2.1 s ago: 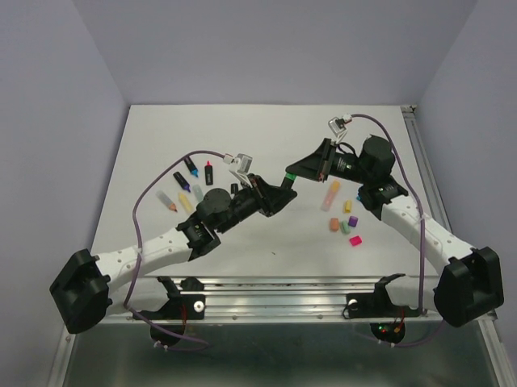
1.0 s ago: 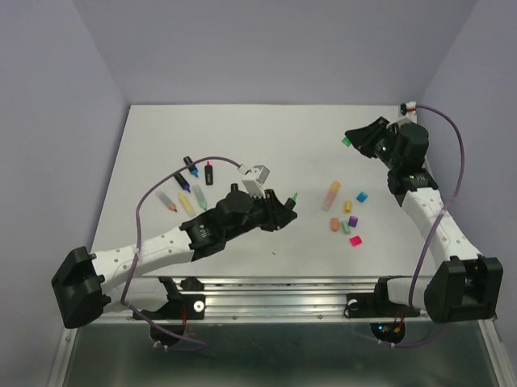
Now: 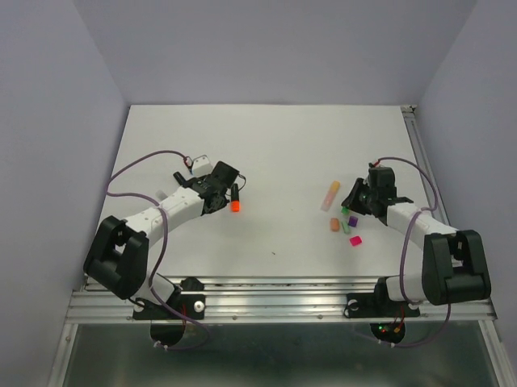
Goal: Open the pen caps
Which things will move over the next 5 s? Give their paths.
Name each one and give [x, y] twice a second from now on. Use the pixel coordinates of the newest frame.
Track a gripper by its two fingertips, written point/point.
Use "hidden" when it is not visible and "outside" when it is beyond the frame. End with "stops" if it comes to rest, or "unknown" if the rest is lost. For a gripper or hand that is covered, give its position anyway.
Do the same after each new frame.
bright green cap: [345, 210] [334, 209] [334, 209] [334, 209] [334, 209] [334, 209] [334, 209] [334, 209] [334, 209] [334, 209] hidden
black highlighter with orange tip: [234, 195] [234, 195] [234, 195] [234, 195] [234, 195] [234, 195] [234, 195] [234, 195] [236, 194] [240, 194] [256, 193]
bright orange cap: [235, 206] [235, 206] [235, 206] [235, 206] [235, 206] [235, 206] [235, 206] [235, 206] [237, 206] [241, 205] [258, 204]
robot's left gripper: [212, 204]/[215, 203] [208, 203]/[211, 202] [203, 194]/[207, 193] [200, 184]/[204, 183] [199, 188]/[207, 185] [204, 187]/[228, 178] [224, 194]/[247, 189] [227, 198]/[244, 196] [229, 195]/[244, 193] [236, 192]/[241, 191] [257, 185]/[263, 183]
robot's right gripper: [341, 203]/[345, 205] [337, 200]/[348, 204] [328, 194]/[349, 199] [328, 195]/[349, 201] [329, 196]/[351, 202] [329, 196]/[351, 202] [329, 196]/[350, 202] [329, 196]/[350, 202] [329, 196]/[350, 202] [328, 196]/[349, 202] [291, 215]/[308, 213]

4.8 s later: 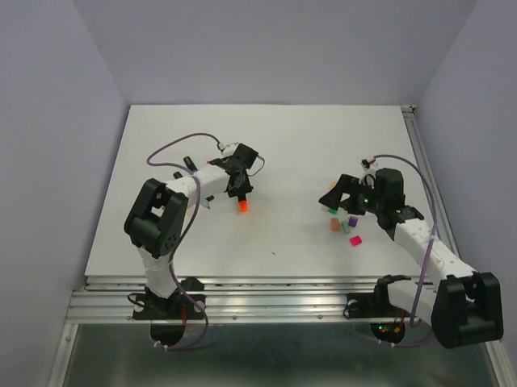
black highlighter with orange tip: [242, 195] [271, 191] [272, 191] [273, 193] [271, 185] [232, 157] [228, 182] [224, 206] [219, 214] [221, 202] [224, 200]
bright orange cap: [243, 206] [273, 202] [274, 201] [277, 204] [275, 195] [284, 224] [308, 226] [332, 227] stops
robot's left gripper: [239, 193]/[245, 191] [266, 188]/[272, 185] [268, 188]/[274, 185] [268, 188]/[274, 183] [264, 181]/[270, 176] [224, 154]/[229, 149] [225, 183]/[232, 181] [219, 201]/[226, 198] [214, 209]/[221, 207] [218, 195]/[225, 194] [217, 193]/[230, 190]
robot's right gripper: [318, 200]/[336, 204] [274, 214]/[292, 209] [265, 205]/[281, 202] [269, 203]/[272, 202] [269, 198]/[272, 198] [275, 223]/[278, 223] [315, 212]/[319, 212] [324, 220]/[329, 221] [319, 221]/[332, 222] [313, 194]/[340, 197] [320, 191]/[348, 196]

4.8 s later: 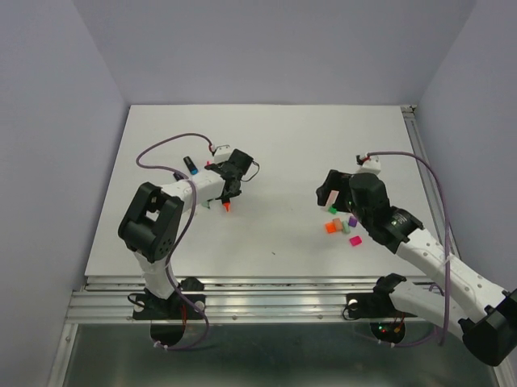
translucent peach highlighter: [330, 198] [330, 198] [330, 198] [330, 198] [330, 198] [330, 196] hidden hidden hidden [301, 185] [295, 191]
pale yellow-orange cap: hidden hidden [334, 186] [334, 186] [334, 186] [334, 185] hidden hidden hidden hidden [295, 185]
robot's left gripper: [220, 193]/[227, 192] [217, 187]/[234, 185] [277, 179]/[298, 183] [291, 188]/[312, 194] [283, 188]/[305, 193] [283, 189]/[305, 194] [284, 191]/[306, 196] [293, 193]/[313, 198] [299, 194]/[310, 196] [301, 194]/[306, 195] [299, 201]/[304, 202]
robot's right gripper: [318, 189]/[346, 193] [322, 193]/[349, 198] [352, 191]/[377, 206] [342, 183]/[366, 196] [324, 183]/[345, 191] [329, 184]/[343, 190] [331, 184]/[337, 187] [304, 175]/[309, 177] [300, 178]/[305, 180] [298, 172]/[303, 174] [297, 176]/[303, 179]

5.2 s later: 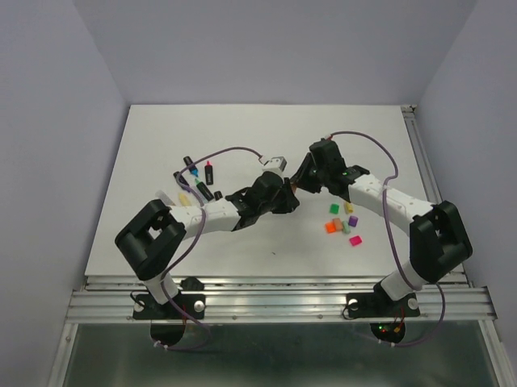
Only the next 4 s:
translucent peach highlighter: [291, 195] [300, 214] [294, 216] [272, 201] hidden hidden [244, 214] stops
pale yellow-orange cap: [295, 185] [306, 164] hidden [336, 186] [338, 193] stops
robot's left gripper: [294, 204]/[299, 204] [302, 221]/[306, 221] [307, 240]/[311, 241] [267, 207]/[271, 206] [252, 212]/[257, 212] [250, 215]/[254, 215] [238, 218]/[248, 216] [224, 210]/[248, 204] [169, 191]/[190, 171]
robot's right gripper: [293, 179]/[299, 182] [306, 158]/[312, 161] [329, 142]/[335, 145] [336, 185]/[343, 188] [338, 193]/[345, 195] [332, 191]/[354, 197] [333, 180]/[360, 190] [339, 182]/[365, 194] [358, 179]/[384, 194]

